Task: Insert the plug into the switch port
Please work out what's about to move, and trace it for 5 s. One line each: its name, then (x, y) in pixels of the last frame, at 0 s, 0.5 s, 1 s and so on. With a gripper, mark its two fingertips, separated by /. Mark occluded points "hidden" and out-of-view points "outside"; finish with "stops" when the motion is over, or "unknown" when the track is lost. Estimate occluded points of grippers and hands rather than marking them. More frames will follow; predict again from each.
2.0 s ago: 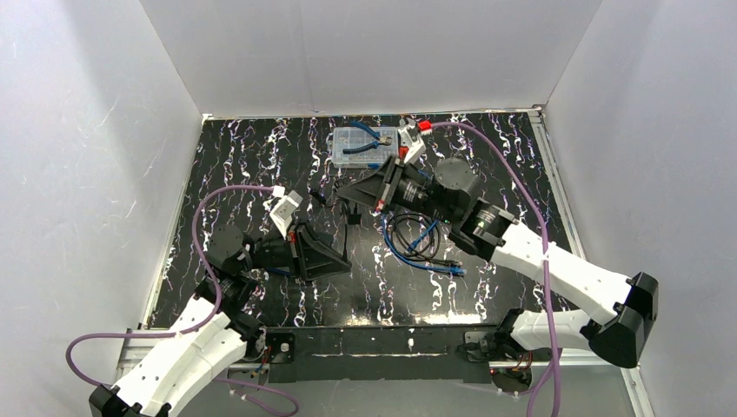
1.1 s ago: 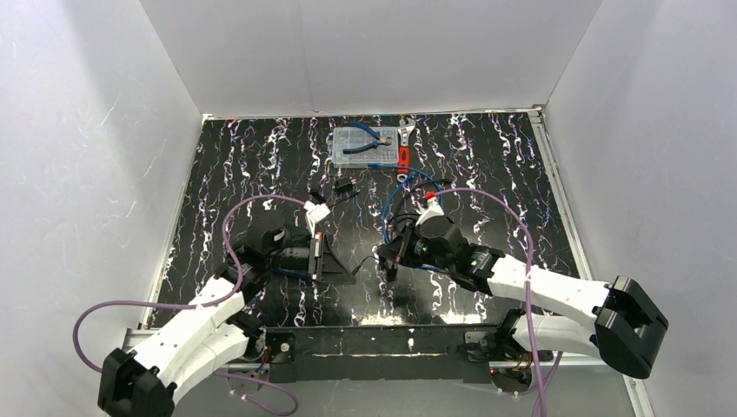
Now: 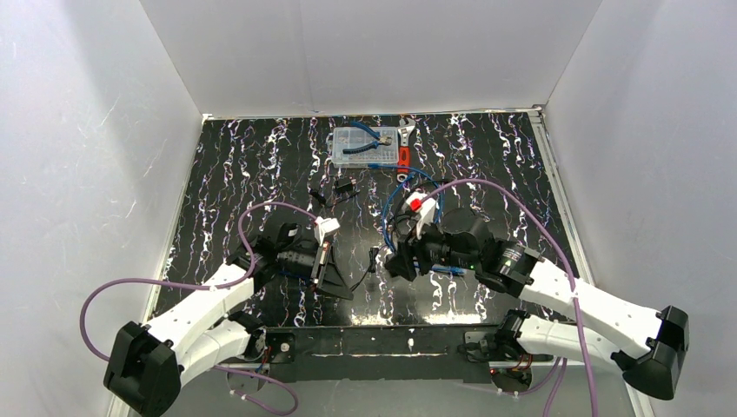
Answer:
robot's left gripper: (353, 297)/(353, 297) (350, 303)/(350, 303) (350, 307)/(350, 307) (351, 309)/(351, 309) (351, 310)/(351, 310) (350, 311)/(351, 311) (344, 294)/(352, 297) (321, 277)/(345, 280) (300, 258)/(331, 257) (272, 250)/(303, 241) (263, 252)/(295, 247)
robot's right gripper: (384, 265)/(397, 250) (378, 299)/(377, 272) (361, 302)/(357, 285) (354, 301)/(351, 291) (353, 302)/(352, 298) (352, 302)/(352, 302) (362, 309)/(362, 309) (362, 303)/(362, 303) (364, 291)/(364, 291) (357, 289)/(357, 289) (351, 290)/(351, 290)

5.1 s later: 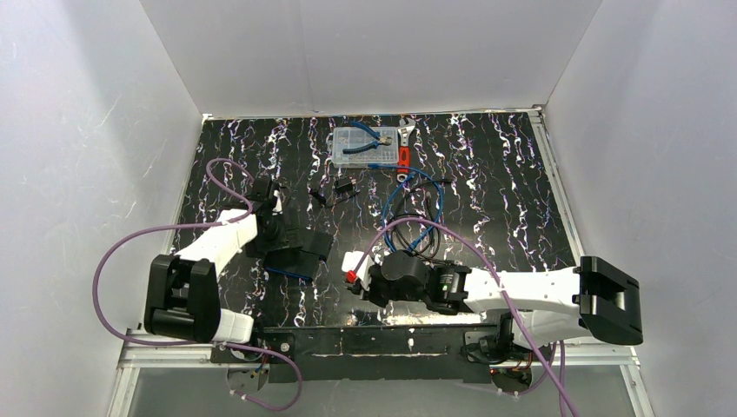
black network switch with blue edge: (293, 264) (307, 267) (318, 270) (324, 271) stops
robot's left gripper: (267, 255)/(298, 251) (284, 258)/(309, 255) (301, 264)/(326, 262) (301, 261)/(326, 259) (301, 265)/(325, 262) stops
robot's right gripper: (352, 290)/(352, 290) (353, 289)/(353, 289) (364, 293)/(364, 293) (373, 288)/(373, 288) (365, 282)/(365, 282) (361, 279)/(361, 279) stops

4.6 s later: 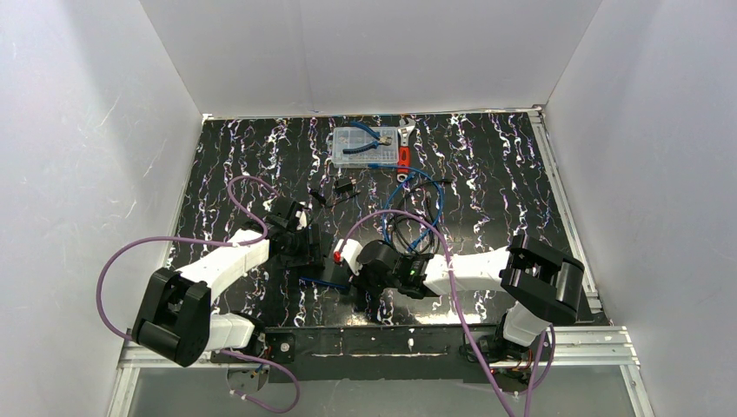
black network switch with blue edge: (327, 272) (327, 272) (327, 272) (327, 273) (328, 274) (328, 280) (334, 292) stops
black power adapter with plug lead: (364, 297) (363, 297) (362, 297) (361, 297) (360, 297) (365, 293) hidden hidden (378, 274) (378, 274) hidden
robot's left gripper: (303, 267)/(324, 264) (304, 267)/(325, 265) (306, 269)/(325, 267) (307, 270)/(326, 269) (308, 272)/(326, 271) (307, 276)/(328, 276) (301, 278)/(330, 276) (299, 266)/(330, 265) (311, 260)/(340, 260) (322, 263)/(345, 263) (324, 273)/(343, 273)
robot's right gripper: (358, 282)/(358, 282) (358, 282)/(358, 282) (359, 280)/(359, 280) (360, 278)/(360, 278) (358, 281)/(358, 281) (359, 287)/(359, 287) (368, 299)/(368, 299) (372, 289)/(374, 276) (389, 286)/(389, 285) (387, 305)/(387, 305) (377, 304)/(377, 304)

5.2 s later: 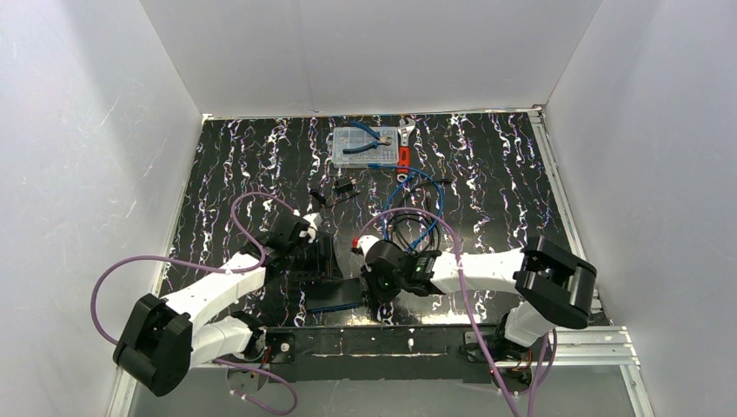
black power adapter with plug lead: hidden hidden (386, 258) (388, 258) (388, 258) (379, 251) (363, 237) stops
robot's left gripper: (324, 278)/(342, 277) (323, 283)/(340, 281) (320, 285)/(338, 283) (313, 276)/(337, 275) (302, 259)/(331, 259) (295, 259)/(324, 260) stops
robot's right gripper: (371, 296)/(371, 296) (359, 277)/(359, 277) (361, 267)/(361, 267) (392, 263)/(400, 258) (410, 273)/(417, 269) (393, 265)/(401, 261) (371, 241)/(378, 237) (393, 208)/(411, 200) (412, 225)/(430, 220) (399, 232)/(412, 229) (397, 233)/(404, 231)

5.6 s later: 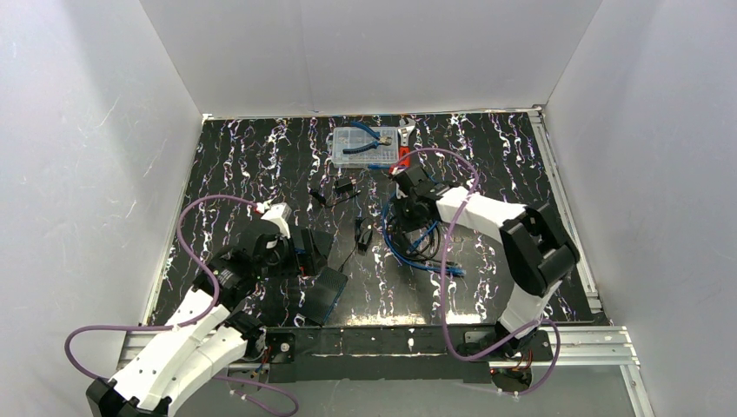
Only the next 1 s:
robot's left gripper: (297, 263)/(326, 262) (297, 253)/(326, 253) (310, 240)/(335, 247)
robot's right gripper: (401, 230)/(401, 230) (411, 211)/(411, 211) (411, 245)/(411, 245)

